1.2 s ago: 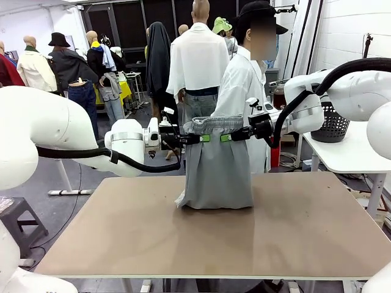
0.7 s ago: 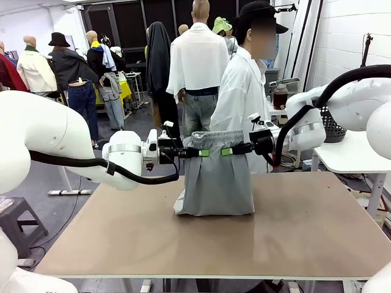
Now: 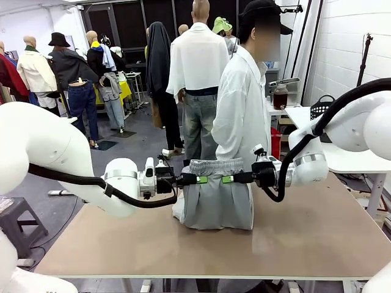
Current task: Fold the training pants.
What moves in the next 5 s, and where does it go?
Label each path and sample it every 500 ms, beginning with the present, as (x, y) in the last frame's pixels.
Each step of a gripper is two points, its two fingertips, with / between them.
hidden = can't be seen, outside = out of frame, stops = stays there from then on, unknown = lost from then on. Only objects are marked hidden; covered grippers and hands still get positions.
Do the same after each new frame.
left gripper: (207, 179)/(206, 179) (211, 180)/(210, 179) (212, 180)/(211, 179) (212, 181)/(211, 180) (212, 182)/(212, 181) (213, 184)/(213, 184) (214, 184)/(213, 184) (214, 184)/(213, 185) (214, 186)/(213, 186) (213, 186)/(213, 187) (210, 184)/(208, 190)
right gripper: (222, 179)/(222, 179) (224, 181)/(225, 180) (224, 181)/(225, 181) (224, 182)/(225, 181) (224, 182)/(225, 182) (225, 184)/(225, 184) (224, 184)/(225, 184) (223, 185)/(224, 185) (223, 186)/(223, 186) (223, 186)/(223, 187) (225, 184)/(228, 189)

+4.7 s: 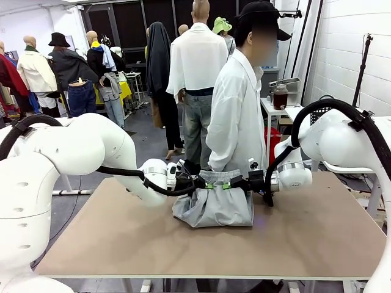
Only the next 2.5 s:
left gripper: (213, 186)/(213, 187) (209, 183)/(204, 191) (203, 177)/(195, 190) (192, 168)/(184, 181) (190, 166)/(181, 178) (188, 165)/(180, 177)
right gripper: (222, 186)/(223, 187) (227, 182)/(232, 190) (233, 175)/(241, 186) (243, 164)/(252, 173) (242, 162)/(252, 171) (242, 161)/(252, 170)

